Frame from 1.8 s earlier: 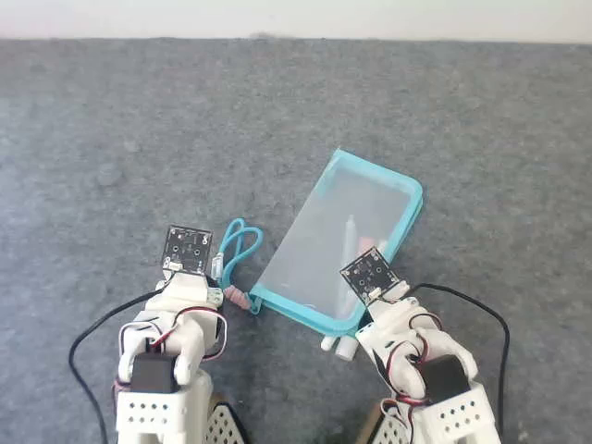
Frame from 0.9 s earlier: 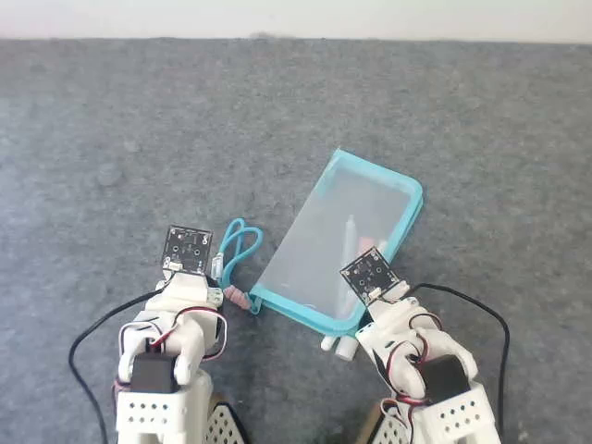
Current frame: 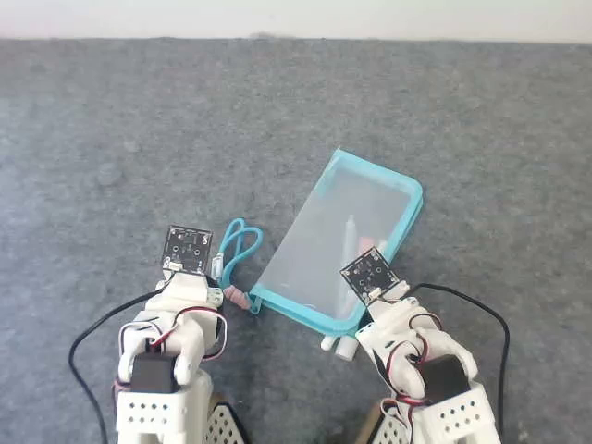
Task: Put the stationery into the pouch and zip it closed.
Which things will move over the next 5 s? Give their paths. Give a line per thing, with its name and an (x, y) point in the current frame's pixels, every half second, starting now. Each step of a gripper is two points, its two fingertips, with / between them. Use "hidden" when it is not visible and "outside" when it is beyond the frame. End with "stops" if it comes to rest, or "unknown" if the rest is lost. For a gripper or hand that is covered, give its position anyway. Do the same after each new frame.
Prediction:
translucent mesh pouch with blue trim: (339, 241) (337, 238) (336, 237) (336, 237) (339, 236) (339, 234) (332, 225) (327, 220) stops
left gripper: (198, 280)/(208, 280) (195, 269)/(207, 269) (186, 262)/(198, 263) (181, 261)/(191, 263) stops
right gripper: (356, 310)/(364, 304) (355, 305)/(362, 300) (369, 289)/(377, 284) (361, 273)/(370, 268) (361, 265)/(370, 260) (367, 261)/(376, 256) (361, 242)/(369, 238) (355, 220)/(364, 216) (341, 239)/(350, 233) (309, 288)/(317, 281) (310, 291)/(318, 284)

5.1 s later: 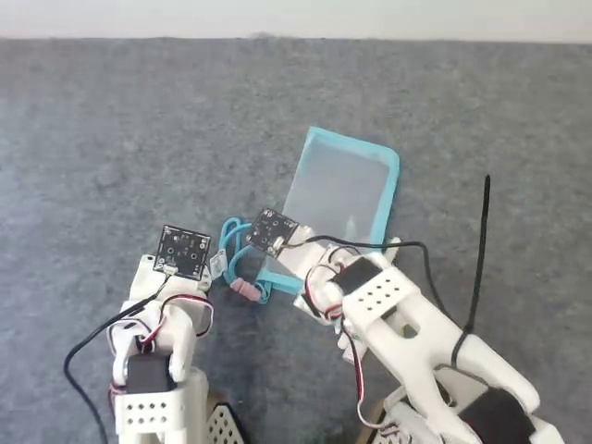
translucent mesh pouch with blue trim: (328, 218) (329, 218) (334, 207) (338, 196) (340, 189) (340, 189) (340, 189) (340, 189) (343, 190) (354, 190) (370, 163)
left gripper: (181, 261)/(191, 263) (181, 261)/(191, 263) (156, 265)/(167, 265) (132, 269)/(142, 268) (96, 277)/(106, 275) (95, 277)/(105, 275) (103, 275)/(113, 273) (103, 275)/(113, 273) (103, 275)/(113, 273) (103, 275)/(113, 273) (107, 273)/(117, 271)
right gripper: (312, 290)/(320, 282) (312, 290)/(320, 282) (299, 280)/(307, 273) (285, 271)/(294, 263) (275, 268)/(284, 260) (254, 266)/(275, 264) (256, 265)/(278, 262) (259, 282)/(274, 265) (267, 286)/(280, 268) (301, 270)/(308, 253) (328, 250)/(332, 238)

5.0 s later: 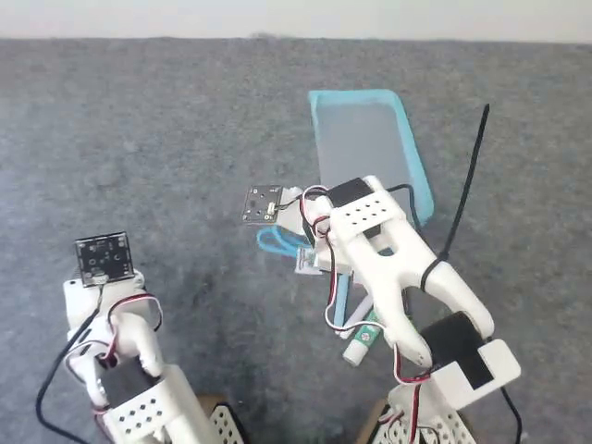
translucent mesh pouch with blue trim: (370, 163) (372, 154) (371, 152) (369, 149) (369, 148) (369, 148) (369, 148) (369, 149) (368, 147) (364, 144) (360, 150)
right gripper: (328, 250)/(332, 238) (318, 249)/(327, 238) (316, 237)/(329, 228) (313, 224)/(332, 219) (313, 224)/(334, 221) (313, 226)/(337, 226) (314, 228)/(339, 230) (314, 238)/(334, 238) (317, 239)/(330, 238) (324, 233)/(332, 232) (327, 245)/(335, 241)

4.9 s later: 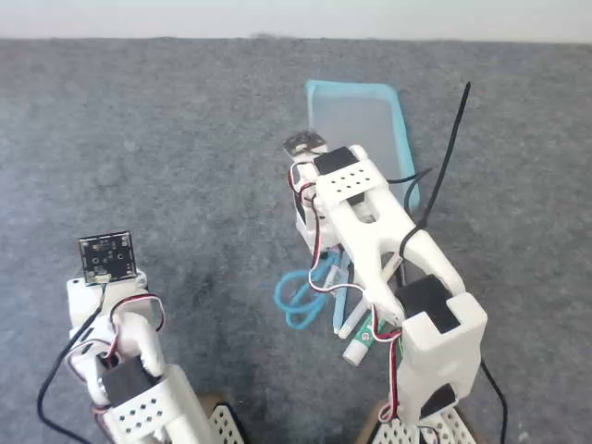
translucent mesh pouch with blue trim: (361, 148) (356, 159) (358, 166) (358, 168) (358, 169) (358, 169) (358, 170) (357, 173) (356, 174) (356, 174) (358, 166)
right gripper: (327, 242)/(336, 239) (323, 255)/(330, 250) (324, 263)/(331, 257) (322, 270)/(329, 265) (321, 273)/(329, 267) (321, 274)/(328, 268) (320, 272)/(327, 266) (321, 277)/(329, 271) (322, 282)/(330, 277) (315, 285)/(324, 279) (318, 270)/(326, 265)

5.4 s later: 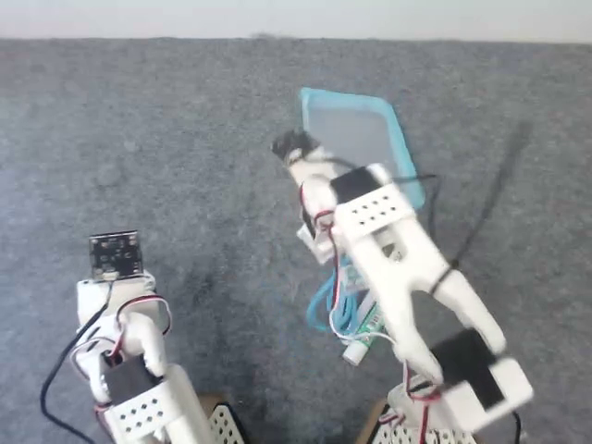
translucent mesh pouch with blue trim: (361, 155) (347, 172) (350, 175) (352, 179) (343, 190) (340, 187) (337, 185) (334, 183) (350, 189) (357, 193) (351, 196)
left gripper: (119, 268)/(130, 267) (149, 227)/(181, 229) (182, 204)/(226, 210) (215, 197)/(264, 212) (242, 205)/(294, 237) (247, 207)/(287, 230) (251, 208)/(279, 224) (255, 209)/(272, 217) (246, 208)/(273, 219) (242, 208)/(279, 221) (247, 206)/(290, 225)
right gripper: (326, 248)/(334, 242) (316, 249)/(324, 243) (333, 247)/(341, 241) (338, 253)/(346, 247) (313, 273)/(321, 266) (328, 268)/(336, 262) (343, 264)/(351, 257) (358, 259)/(366, 253) (372, 252)/(380, 246) (374, 245)/(382, 239) (358, 238)/(367, 232)

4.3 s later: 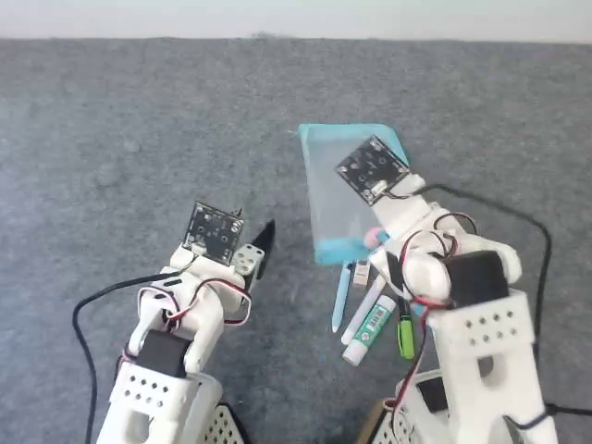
translucent mesh pouch with blue trim: (360, 192) (354, 195) (347, 197) (344, 198) (343, 198) (340, 193) (332, 190) (317, 188) (298, 179) stops
left gripper: (240, 208)/(274, 219) (245, 207)/(286, 223) (250, 206)/(297, 227) (257, 216)/(309, 246) (254, 215)/(309, 243) (257, 212)/(299, 233) (260, 210)/(278, 223) (248, 211)/(255, 218) (233, 206)/(240, 214) stops
right gripper: (380, 248)/(388, 242) (365, 241)/(373, 235) (349, 234)/(357, 228) (346, 233)/(354, 227) (346, 233)/(354, 227) (338, 239)/(346, 233) (329, 247)/(338, 241) (330, 253)/(341, 243) (326, 262)/(347, 237) (280, 268)/(303, 243) (265, 261)/(286, 241)

